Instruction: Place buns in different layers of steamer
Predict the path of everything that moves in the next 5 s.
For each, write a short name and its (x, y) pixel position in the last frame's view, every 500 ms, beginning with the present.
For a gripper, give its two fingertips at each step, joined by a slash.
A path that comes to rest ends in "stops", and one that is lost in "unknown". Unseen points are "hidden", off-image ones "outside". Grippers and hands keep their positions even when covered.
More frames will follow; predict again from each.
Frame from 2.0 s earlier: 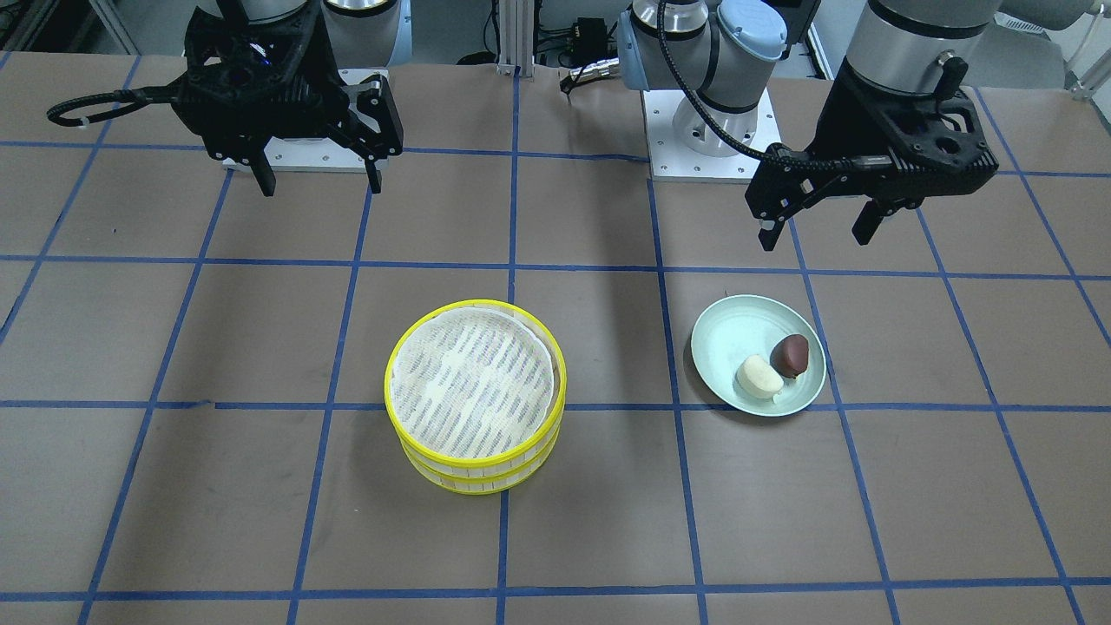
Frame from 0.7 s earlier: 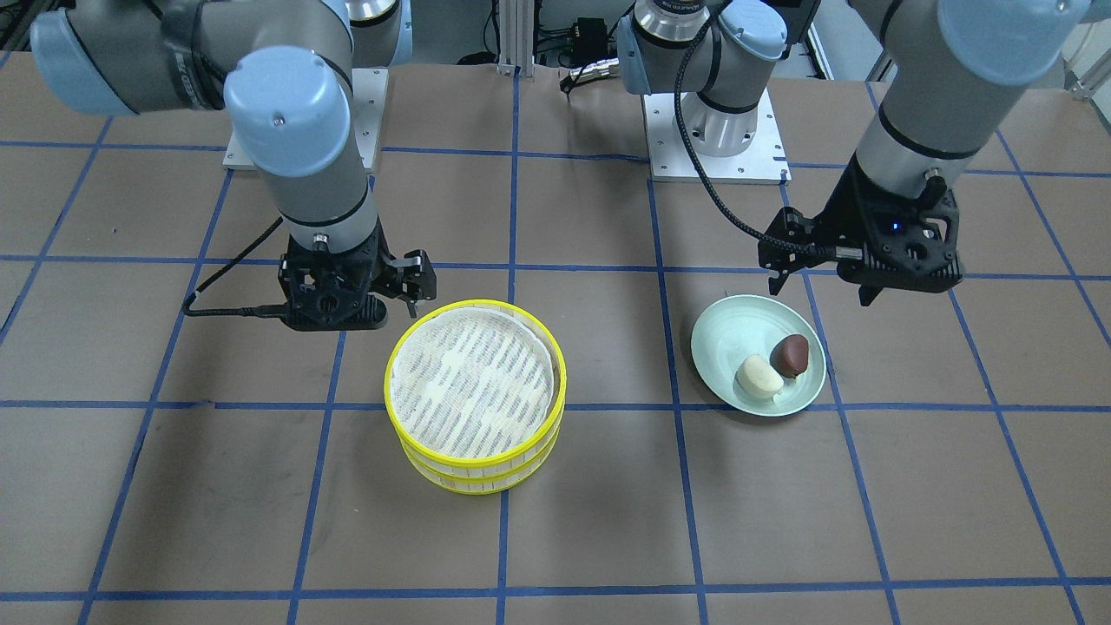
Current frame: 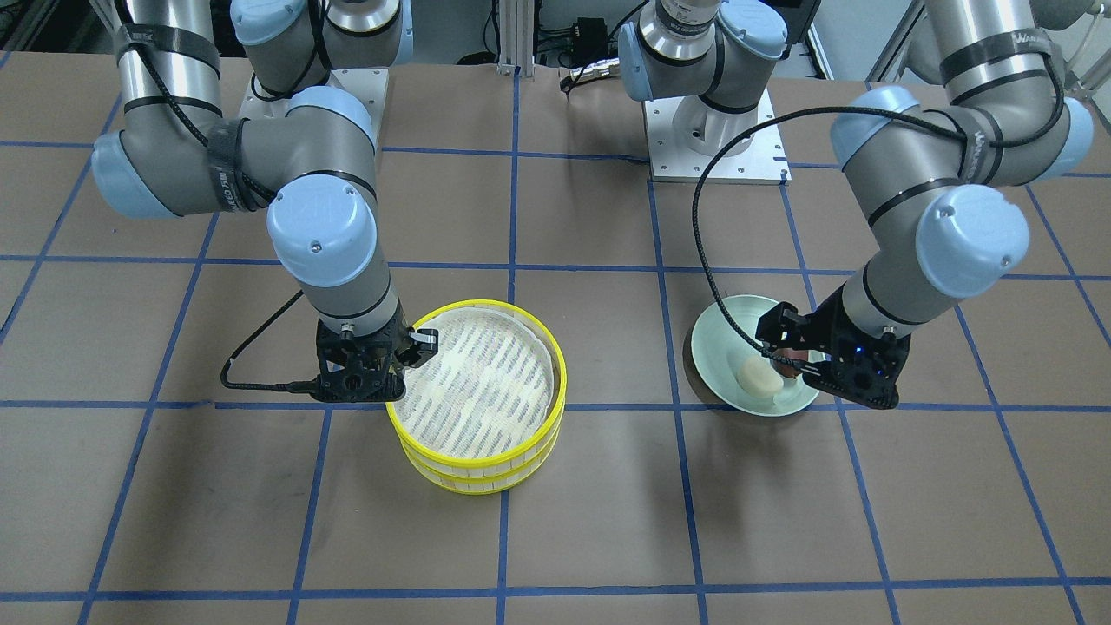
yellow-rimmed steamer layer: (476, 387) (459, 366) (385, 351) (312, 337) (267, 329) (270, 330) (272, 331) (298, 336) (378, 351) (441, 365) (470, 375)
white bun: (759, 377) (755, 376) (730, 375) (705, 373) (662, 377) (591, 390) (519, 404) (469, 413) hidden hidden hidden
robot's left gripper: (830, 369)/(764, 348) (791, 382)/(738, 363) (771, 378)/(741, 367) (756, 377)/(746, 375) (648, 386)/(641, 386) (539, 385)/(532, 384) (504, 386)/(489, 386) (531, 382)/(472, 383) (639, 397)/(573, 397) (794, 386)/(728, 375) (834, 367)/(777, 349)
robot's right gripper: (404, 370)/(381, 371) (373, 357)/(366, 357) (252, 340)/(244, 341) (173, 338)/(164, 339) (170, 336)/(162, 337) (170, 336)/(162, 337) (173, 337)/(165, 338) (200, 339)/(192, 340) (273, 342)/(265, 343) (363, 364)/(356, 364) (388, 371)/(381, 371)

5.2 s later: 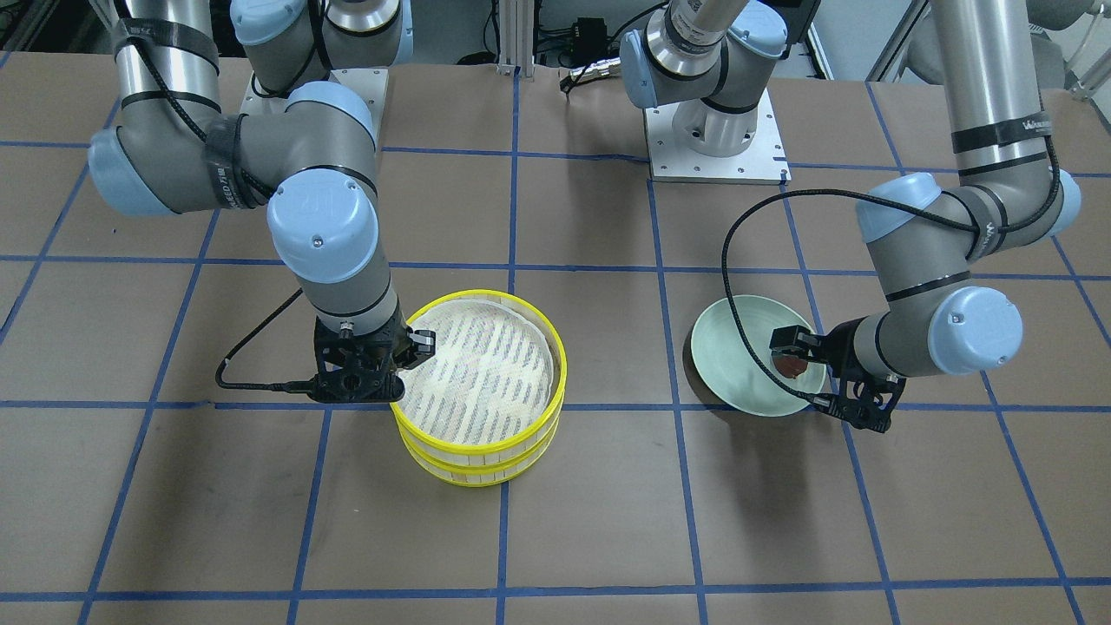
brown bun: (792, 359) (792, 359) (798, 359) (785, 359) (686, 360) (587, 361) (499, 367) (483, 410) (499, 403) (516, 396) (519, 394)
robot's left gripper: (829, 365)/(774, 347) (812, 361)/(768, 349) (797, 358)/(787, 355) (806, 358)/(797, 358) (713, 348)/(707, 349) (579, 351)/(573, 352) (504, 361)/(498, 363) (505, 367)/(463, 376) (542, 366)/(477, 374) (701, 356)/(630, 354) (827, 287)/(744, 281)
robot's right gripper: (393, 373)/(386, 373) (396, 377)/(389, 377) (395, 380)/(388, 380) (393, 380)/(386, 380) (387, 379)/(380, 379) (394, 366)/(344, 366) (351, 265)/(262, 261) (332, 204)/(237, 200) (339, 181)/(248, 178) stops

